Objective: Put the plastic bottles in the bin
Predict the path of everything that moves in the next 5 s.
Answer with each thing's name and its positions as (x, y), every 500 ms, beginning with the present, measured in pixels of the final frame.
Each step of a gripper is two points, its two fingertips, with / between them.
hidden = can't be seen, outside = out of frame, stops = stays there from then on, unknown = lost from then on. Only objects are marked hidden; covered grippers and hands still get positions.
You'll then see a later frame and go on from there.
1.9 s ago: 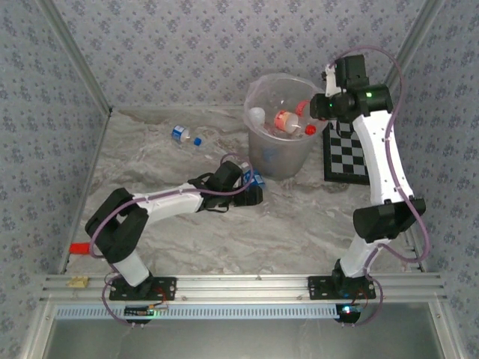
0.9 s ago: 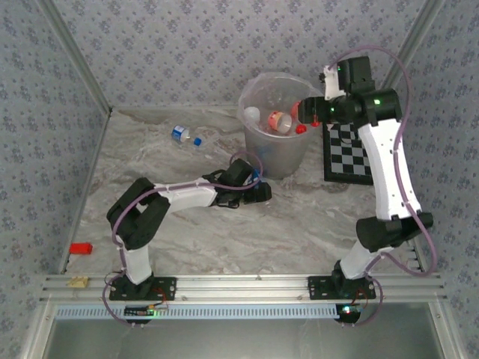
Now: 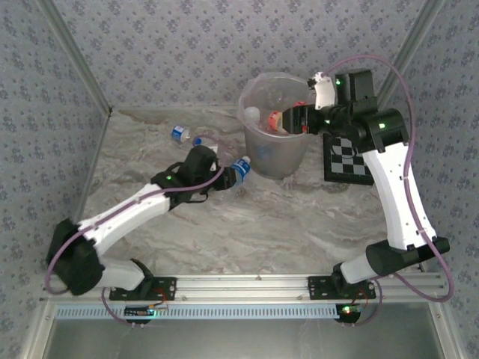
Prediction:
clear bottle with blue label and white cap: (235, 178) (217, 163) (219, 158) (223, 144) (232, 130) (249, 116) (266, 102) stops
robot's left gripper: (221, 174)/(232, 172) (199, 168)/(208, 167) (201, 163)/(209, 160) (206, 156)/(213, 153) (204, 154)/(216, 150) (188, 166)/(204, 159) (185, 169)/(201, 161) (179, 168)/(195, 157) (173, 141)/(192, 125) (172, 137)/(190, 122) (177, 142)/(187, 133)
robot's right gripper: (285, 119)/(306, 116) (253, 159)/(270, 157) (232, 160)/(250, 169) (223, 142)/(235, 152) (234, 122)/(240, 127) (289, 79)/(295, 86) (278, 81)/(297, 99) (287, 71)/(303, 75) (282, 98)/(300, 99) (316, 124)/(337, 127) (325, 134)/(345, 138)

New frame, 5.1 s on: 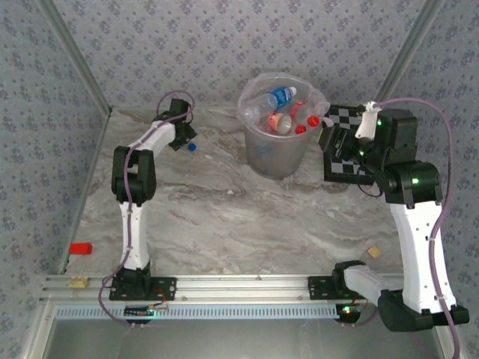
clear bottle with blue label and white cap: (269, 103) (269, 103) (269, 103) (269, 103) (269, 103) (269, 103) (271, 104) (274, 107) (278, 115) (284, 125) (285, 126)
small clear bottle with blue cap: (182, 137) (206, 141) (229, 146) (247, 141) (266, 127) (306, 98) (315, 95) (298, 111) (278, 132) (270, 148) (270, 156)
clear bottle with red cap: (284, 124) hidden hidden hidden (284, 124) (284, 124) (285, 126) (285, 131) (284, 142) (283, 153) (283, 155)
translucent bin with liner: (278, 126) (278, 126) (278, 126) (278, 126) (278, 126) (278, 126) (279, 127) (281, 130) (283, 139) (284, 150) (283, 154)
robot's left gripper: (177, 142)/(187, 134) (179, 133)/(189, 127) (227, 144)/(235, 150) (239, 147)/(246, 153) (241, 135)/(258, 147) (212, 126)/(234, 127) (214, 119)/(236, 114) (219, 118)/(237, 111) (226, 116)/(241, 108) (226, 117)/(241, 109) (223, 115)/(238, 107)
robot's right gripper: (324, 134)/(344, 138) (304, 129)/(320, 132) (257, 130)/(273, 131) (245, 125)/(260, 126) (267, 98)/(278, 100) (319, 56)/(336, 58) (321, 69)/(338, 71) (294, 99)/(309, 102) (272, 112)/(286, 113) (259, 139)/(273, 134) (255, 136)/(277, 127)

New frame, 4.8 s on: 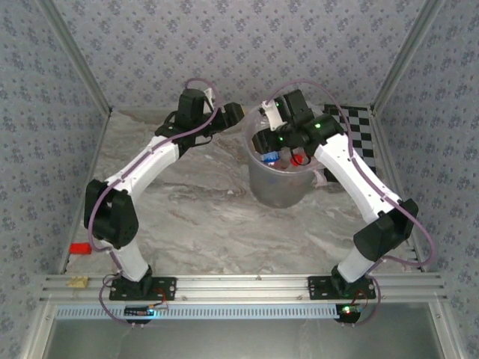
clear bottle with blue label and white cap: (284, 126) (287, 126) (288, 126) (288, 126) (279, 122) (249, 113) (235, 109) stops
small clear bottle with blue cap: (271, 156) (268, 157) (266, 158) (265, 157) (257, 154) (231, 147) (219, 142) stops
clear bottle with red cap: (283, 156) (282, 153) (282, 151) (282, 151) (273, 147) (246, 138) (234, 133) stops
translucent bin with liner: (283, 154) (283, 154) (284, 153) (283, 153) (275, 150) (248, 141) (236, 137) stops
robot's left gripper: (225, 117)/(240, 108) (218, 113)/(234, 106) (203, 127)/(223, 121) (190, 139)/(213, 134) (179, 145)/(203, 141) (142, 159)/(167, 150) (116, 175)/(142, 163) (114, 179)/(140, 169) (122, 175)/(148, 168) (129, 174)/(155, 168) (129, 173)/(155, 168)
robot's right gripper: (259, 143)/(274, 137) (258, 118)/(277, 110) (301, 113)/(319, 112) (334, 141)/(346, 148) (313, 143)/(321, 148) (273, 125)/(280, 128) (307, 111)/(333, 118) (321, 175)/(349, 176) (322, 172)/(349, 174) stops

